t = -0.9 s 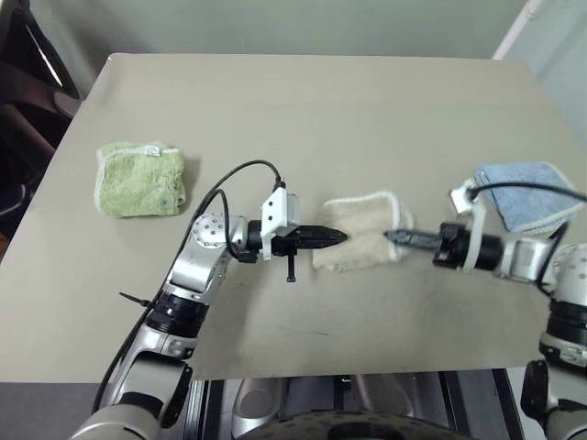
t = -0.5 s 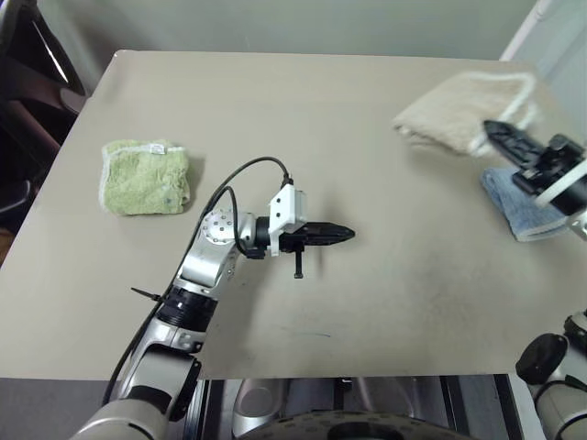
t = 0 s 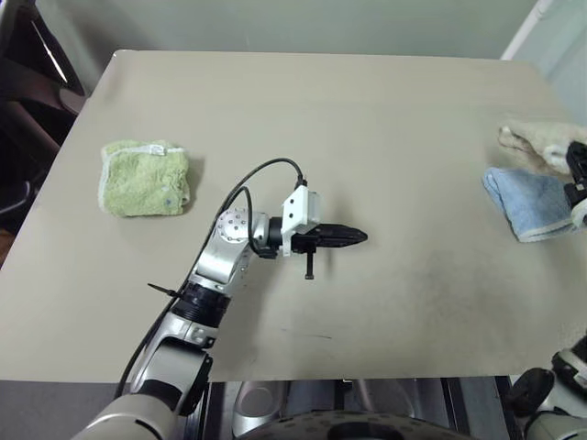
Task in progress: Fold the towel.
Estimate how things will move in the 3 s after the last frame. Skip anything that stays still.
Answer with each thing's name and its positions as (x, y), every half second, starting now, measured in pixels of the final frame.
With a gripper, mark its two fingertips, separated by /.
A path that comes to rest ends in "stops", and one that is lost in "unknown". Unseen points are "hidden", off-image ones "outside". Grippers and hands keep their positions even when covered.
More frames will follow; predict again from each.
beige towel: (548, 145) (551, 170) (554, 186) (559, 193) (561, 196) (560, 197) (556, 195)
left gripper: (368, 236)/(367, 238) (368, 236)/(367, 239) (366, 235)/(365, 238) (365, 234)/(364, 237) (364, 235)/(363, 238) (363, 236)/(362, 238) (353, 214)/(352, 217)
right gripper: (571, 143)/(568, 149) (569, 169)/(566, 174) (556, 195)/(555, 201) (557, 210)/(556, 215) (560, 207)/(560, 222) (563, 208)/(569, 234) (546, 179)/(514, 193)

